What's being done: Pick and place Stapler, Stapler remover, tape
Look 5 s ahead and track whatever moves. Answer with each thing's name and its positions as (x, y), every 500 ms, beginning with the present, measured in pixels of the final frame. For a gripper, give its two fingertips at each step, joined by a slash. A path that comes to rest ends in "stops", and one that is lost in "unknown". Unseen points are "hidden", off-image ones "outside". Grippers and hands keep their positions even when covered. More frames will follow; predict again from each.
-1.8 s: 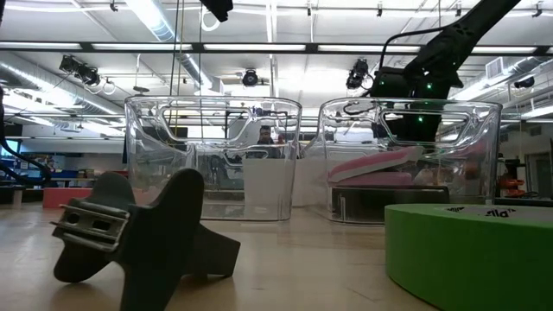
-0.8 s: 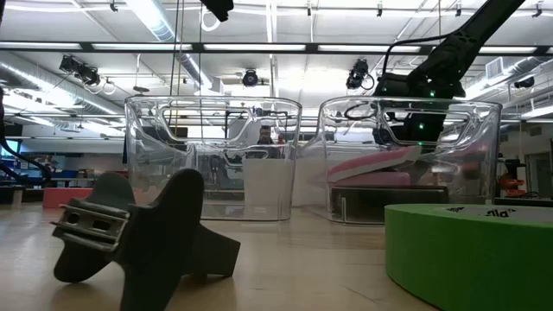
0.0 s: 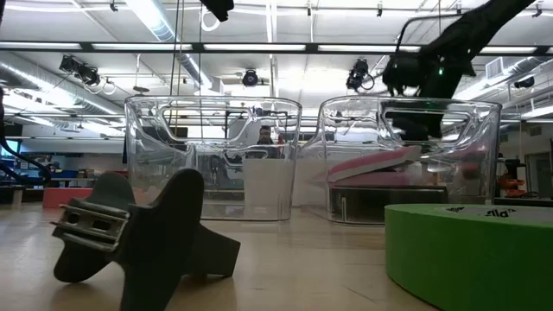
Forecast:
dark staple remover: hidden (364, 124) (322, 119) (314, 141) hidden hidden hidden hidden hidden hidden hidden
robot's left gripper: (225, 18)/(231, 9) (226, 19)/(231, 10) (227, 19)/(233, 11) (229, 18)/(235, 10) (237, 14)/(243, 4) stops
robot's right gripper: (403, 168)/(403, 168) (371, 115)/(371, 115) (330, 112)/(330, 112) (317, 131)/(317, 131) (315, 129)/(318, 131) (310, 98)/(314, 106) (357, 3)/(348, 22) outside/(424, 2) outside/(493, 46) outside/(490, 110) outside/(490, 133)

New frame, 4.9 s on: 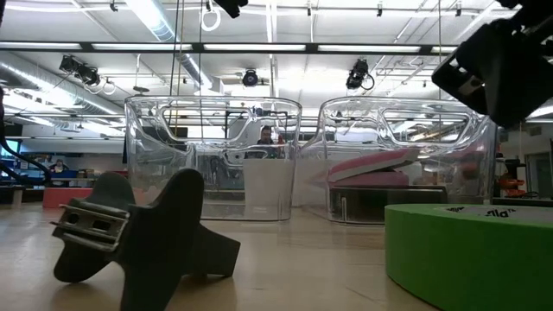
green tape roll: (499, 257) (499, 257) (499, 257) (491, 238) (447, 143) (403, 47) hidden hidden hidden (354, 0) (338, 2)
robot's left gripper: (237, 14)/(245, 5) (237, 14)/(244, 5) (235, 11)/outside (234, 10)/outside (235, 10)/outside (237, 4)/outside outside outside outside outside outside
robot's right gripper: outside/(487, 132) outside/(501, 173) (483, 185)/(426, 189) (478, 256)/(422, 240) (450, 258)/(435, 253) (395, 40)/(384, 49) (334, 24)/(334, 23) outside outside outside outside

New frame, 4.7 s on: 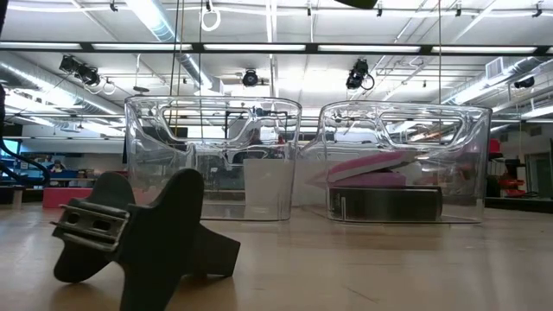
green tape roll: (354, 0) (327, 3) (274, 32) (233, 66) (240, 117) (236, 143) (230, 162) (237, 177) (237, 190) (236, 203) (236, 203)
robot's left gripper: outside outside (213, 34)/(220, 24) (213, 37)/(219, 29) (214, 97)/(220, 90) (208, 119)/(215, 110) (202, 131)/(215, 113) (184, 137)/(198, 123) (150, 92)/(158, 84) (103, 128)/(106, 126) (78, 161)/(75, 162)

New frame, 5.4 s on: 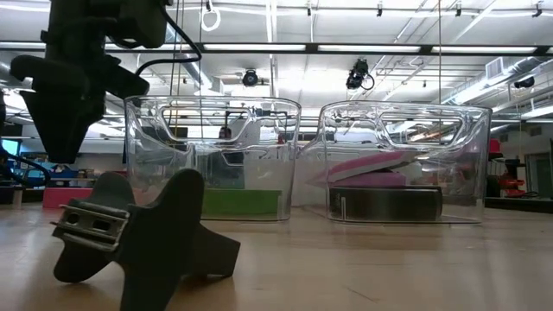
green tape roll: (236, 203) (236, 203) (236, 203) (236, 203) (236, 203) (236, 203) (236, 203) (236, 203) (236, 203) (243, 203) (250, 202)
pink tape roll: (84, 197) (84, 197) (84, 197) (82, 186) (58, 187) (51, 191) (60, 181) (125, 128) (190, 74) (216, 89) (242, 104)
clear plastic bin: (212, 158) (212, 158) (212, 158) (212, 158) (212, 158) (212, 158) (212, 158) (212, 158) (212, 158) (223, 159) (234, 159)
robot's left gripper: (72, 162)/(62, 161) (77, 163)/(70, 169) (80, 175)/(73, 182) (80, 186)/(74, 193) (87, 192)/(83, 197) (79, 197)/(78, 200) (73, 181)/(73, 182) (115, 101)/(115, 98) (205, 55)/(208, 48) (228, 114)/(232, 109) (258, 86)/(263, 79)

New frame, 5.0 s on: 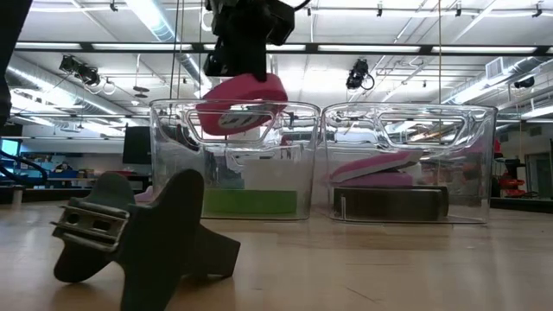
pink tape roll: (242, 104) (241, 138) (252, 179) stops
lilac staple remover: (148, 195) (148, 195) (148, 195) (148, 195) (148, 195) (148, 195) (148, 195) (148, 195) (146, 195) (161, 180) (208, 147)
robot's left gripper: (258, 86)/(263, 79) (257, 126)/(261, 121) (250, 120)/(262, 95) (211, 66)/(220, 56) (167, 108)/(183, 104) (142, 147)/(160, 146) (140, 164)/(159, 163) (137, 182)/(156, 182) (139, 198)/(156, 200) (161, 195)/(163, 194) (210, 147)/(212, 146)

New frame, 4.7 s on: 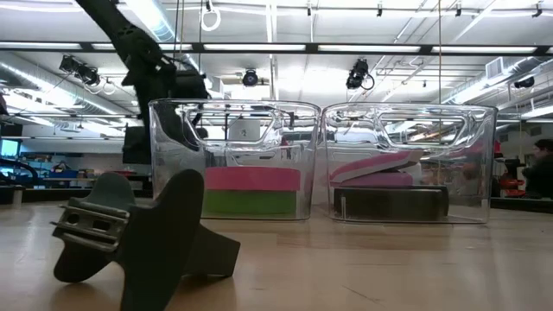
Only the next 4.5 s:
lilac staple remover: (171, 170) (233, 132) (276, 127) hidden hidden hidden hidden hidden hidden hidden
robot's left gripper: (173, 183)/(175, 183) (233, 122)/(235, 121) (279, 112)/(281, 110) (289, 124)/(291, 123) (286, 128)/(295, 121) (269, 110)/(275, 101) (115, 68)/(115, 58) outside outside outside

